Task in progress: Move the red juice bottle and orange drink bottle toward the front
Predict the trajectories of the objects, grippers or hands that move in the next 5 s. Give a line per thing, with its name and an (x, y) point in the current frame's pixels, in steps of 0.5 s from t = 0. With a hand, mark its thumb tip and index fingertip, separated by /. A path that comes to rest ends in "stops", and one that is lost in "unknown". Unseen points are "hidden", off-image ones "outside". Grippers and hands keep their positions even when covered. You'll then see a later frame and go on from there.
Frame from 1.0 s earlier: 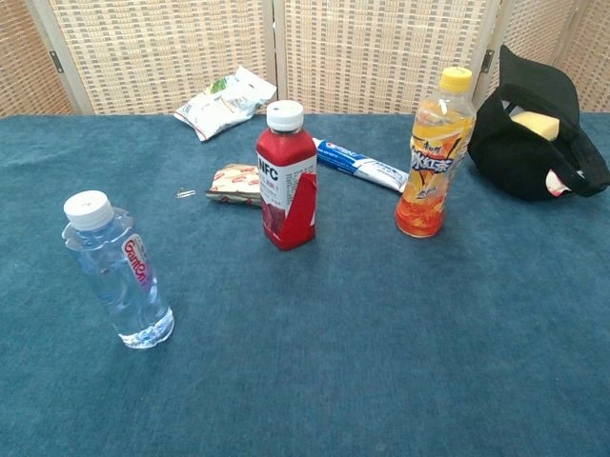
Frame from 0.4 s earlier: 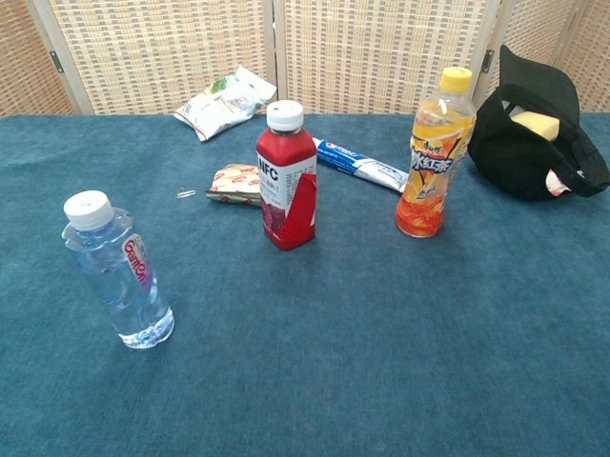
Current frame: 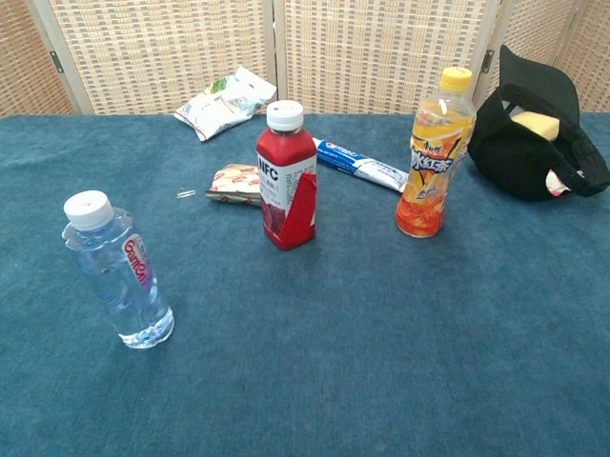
red juice bottle: (287, 179) (287, 179) (287, 179) (287, 179) (287, 179) (286, 179) (280, 180) (279, 175) (283, 187) (270, 239) (261, 263)
five-fingered robot hand: outside outside (570, 294)/(509, 157) (446, 257)/(417, 145) (362, 222)/(361, 132) (303, 201)/(317, 126) (281, 192)/(295, 133) (276, 181)/(289, 131) (288, 195)/(294, 135) (283, 253)/(281, 177) (276, 278)/(270, 195)

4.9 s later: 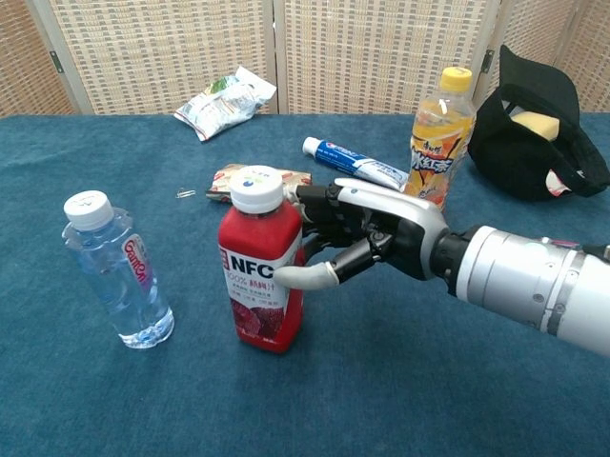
orange drink bottle: (436, 155) (436, 155) (436, 155) (436, 155) (436, 155) (436, 155) (432, 155) (431, 154) (436, 162) (435, 216) (426, 243)
five-fingered robot hand: (274, 276)/(272, 197) (283, 287)/(264, 189) (368, 194)/(336, 77) (492, 122)/(467, 26) (490, 122)/(493, 31) (442, 139)/(456, 61) (412, 158)/(420, 91) (411, 150)/(406, 113) (418, 159)/(403, 121) (420, 222)/(388, 175) (412, 255)/(374, 200)

